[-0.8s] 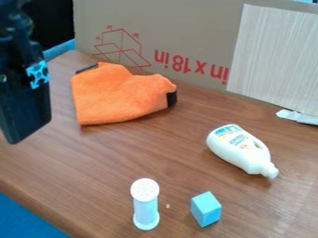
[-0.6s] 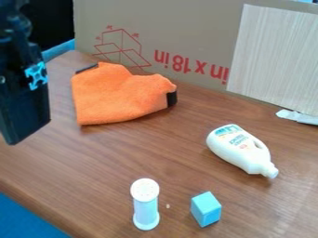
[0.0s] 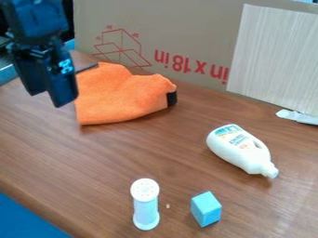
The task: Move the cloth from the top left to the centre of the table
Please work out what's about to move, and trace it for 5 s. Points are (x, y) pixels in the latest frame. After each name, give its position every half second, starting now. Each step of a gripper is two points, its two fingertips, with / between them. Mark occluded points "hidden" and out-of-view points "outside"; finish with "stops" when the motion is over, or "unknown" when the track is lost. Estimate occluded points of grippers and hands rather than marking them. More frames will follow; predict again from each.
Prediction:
orange cloth: (118, 95) (118, 95) (118, 95) (118, 95) (118, 95) (118, 95) (118, 96) (118, 97) (117, 103) (112, 120) (104, 143)
black robot gripper: (67, 102)/(39, 92) (70, 80)/(55, 66) (75, 66)/(66, 52) (81, 51)/(76, 39) (86, 54)/(83, 42) (91, 62)/(88, 49) (100, 81)/(97, 67) (107, 95)/(105, 79) (105, 107)/(104, 90) (98, 125)/(100, 106) (88, 146)/(94, 122)

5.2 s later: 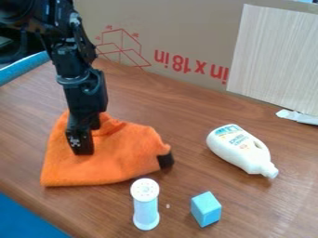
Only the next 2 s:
orange cloth: (100, 152) (102, 142) (110, 115) (115, 101) (112, 113)
black robot gripper: (84, 154)/(91, 129) (91, 141)/(95, 118) (100, 116)/(100, 97) (106, 102)/(103, 85) (103, 114)/(102, 95)

